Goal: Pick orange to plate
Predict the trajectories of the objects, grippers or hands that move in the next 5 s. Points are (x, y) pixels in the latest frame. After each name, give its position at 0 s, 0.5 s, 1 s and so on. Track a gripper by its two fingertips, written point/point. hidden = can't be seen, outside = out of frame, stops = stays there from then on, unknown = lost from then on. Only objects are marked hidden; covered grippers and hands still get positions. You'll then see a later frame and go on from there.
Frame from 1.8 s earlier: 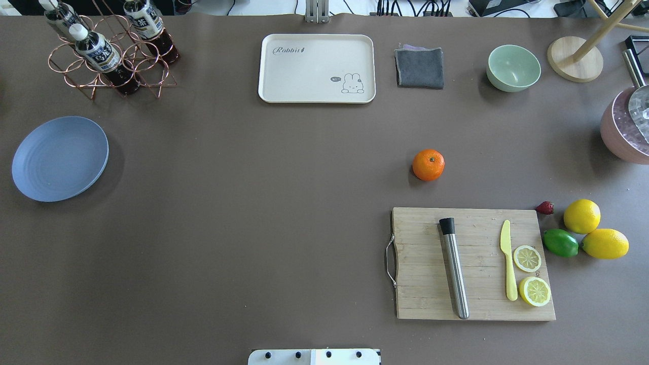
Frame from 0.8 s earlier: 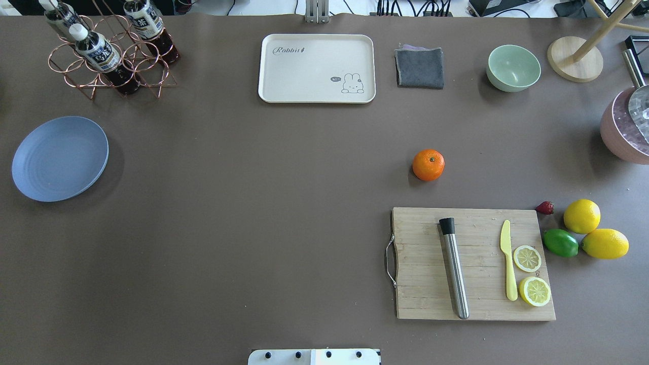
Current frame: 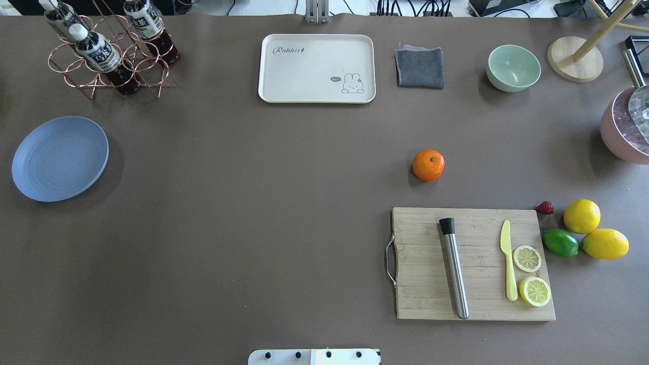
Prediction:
robot's left gripper: outside outside outside outside outside outside outside outside outside/(14, 137) (2, 139)/(30, 148) (1, 147)/(29, 156)
robot's right gripper: outside outside outside outside outside outside outside outside outside (645, 79)/outside (645, 77)/outside

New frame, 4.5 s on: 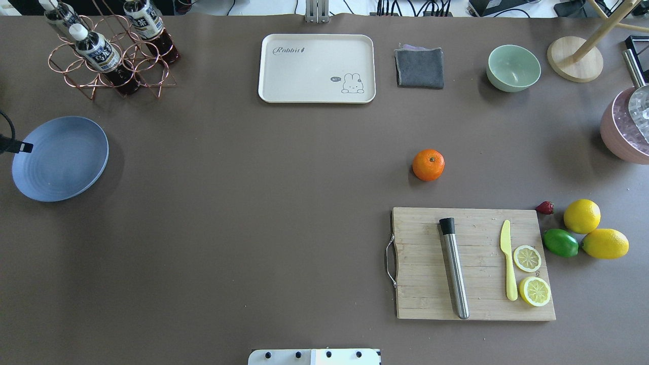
blue plate: (60, 159) (60, 159) (60, 159) (60, 159) (66, 159) (75, 154) (91, 137) (119, 124) (190, 133) (267, 155) (314, 187)
robot's left gripper: (2, 139)/(30, 149) (0, 147)/(29, 156) (3, 150)/(31, 159) (13, 154)/(28, 159) (23, 153)/(27, 154) (37, 142)/(38, 143) (49, 126)/(50, 126) (69, 117)/(70, 117) (141, 133)/(142, 132) (224, 156)/(226, 156) (269, 188)/(270, 188)
robot's right gripper: (645, 79)/outside (645, 77)/outside (645, 76)/outside (644, 76)/outside (644, 75)/outside (643, 74)/outside (637, 73)/outside (582, 63)/(624, 69) (528, 71)/(571, 78) (482, 88)/(524, 97) (449, 113)/(488, 122)

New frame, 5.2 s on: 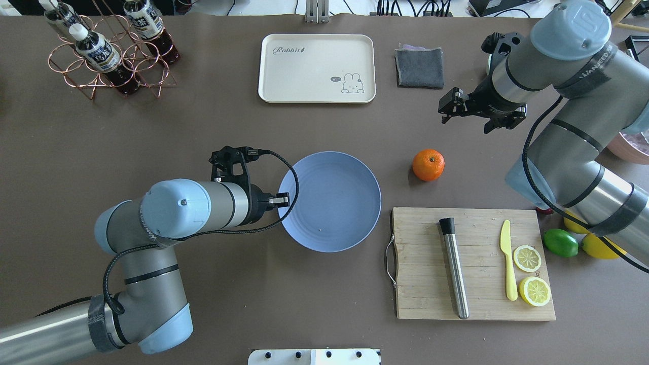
blue plate: (330, 202) (329, 218) stops
orange: (428, 165) (428, 165) (428, 165) (428, 165) (428, 165) (424, 162) (418, 156) (412, 151) (381, 171) (346, 194) (334, 209)
robot's left gripper: (278, 201)/(280, 201) (280, 217)/(281, 217) (277, 215)/(285, 215) (245, 195)/(281, 193) (231, 173)/(267, 172) (228, 169)/(265, 167) (228, 169)/(264, 167) (205, 145)/(241, 145) (132, 107)/(169, 117) (91, 94)/(130, 105) (75, 100)/(114, 111)
robot's right gripper: (444, 120)/(482, 129) (442, 125)/(480, 134) (443, 129)/(482, 137) (434, 144)/(471, 152) (418, 155)/(454, 161) (408, 155)/(443, 161) (409, 156)/(440, 161) (398, 143)/(427, 149) (358, 155)/(388, 162) (329, 185)/(359, 190) (314, 208)/(344, 211)

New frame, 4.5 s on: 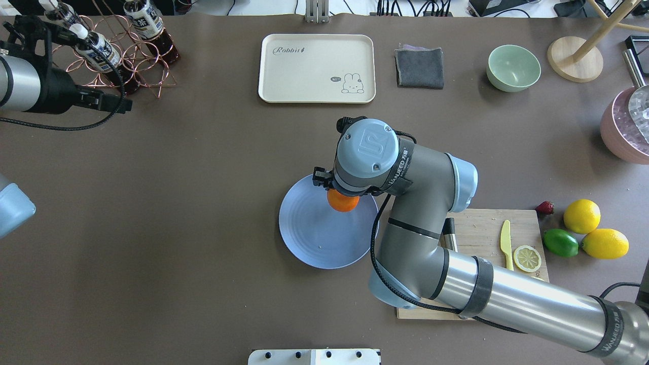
orange: (344, 196) (333, 210) (327, 219) stops
robot's left gripper: (90, 94)/(129, 106) (74, 100)/(114, 110) (71, 101)/(111, 111) (41, 113)/(80, 124) outside outside outside outside outside stops
robot's right gripper: (328, 187)/(358, 192) (313, 209)/(343, 212) (309, 210)/(346, 214) (315, 192)/(356, 199) (396, 146)/(440, 153) (530, 116)/(575, 113) outside outside outside stops

